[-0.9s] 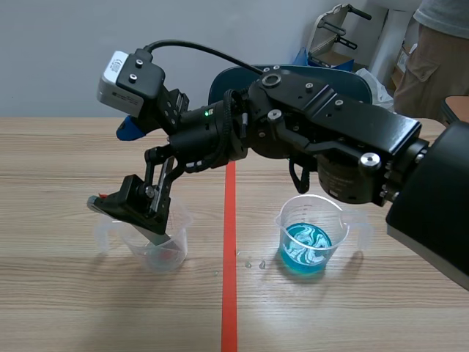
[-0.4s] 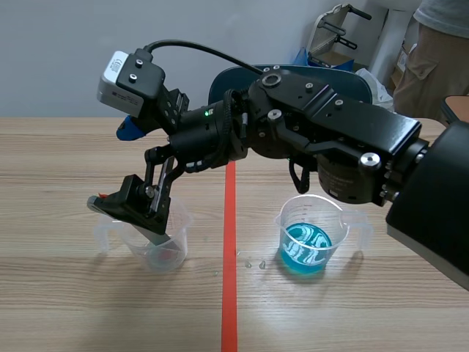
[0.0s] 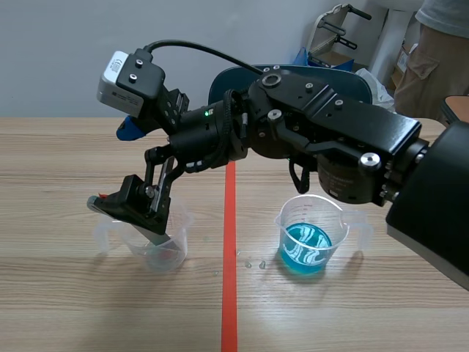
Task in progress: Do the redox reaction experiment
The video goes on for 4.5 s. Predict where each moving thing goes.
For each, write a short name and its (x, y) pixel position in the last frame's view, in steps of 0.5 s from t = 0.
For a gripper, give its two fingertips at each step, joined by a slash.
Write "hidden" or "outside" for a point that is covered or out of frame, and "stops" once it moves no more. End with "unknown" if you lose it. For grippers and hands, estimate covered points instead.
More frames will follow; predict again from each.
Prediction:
metal spoon with red handle: (142, 232) (142, 232) (141, 234) (140, 236) (138, 242) (137, 247) (136, 250) stops
robot's left gripper: outside outside outside outside outside outside outside outside outside/(52, 181) (12, 112)/(90, 154)
robot's right gripper: (94, 196)/(121, 134) (94, 196)/(121, 134) (95, 200)/(122, 138) (95, 207)/(123, 145) (94, 207)/(123, 145) (39, 216)/(79, 128) (187, 168)/(234, 101) (278, 182)/(330, 120) (304, 201)/(360, 138) (304, 201)/(360, 139)

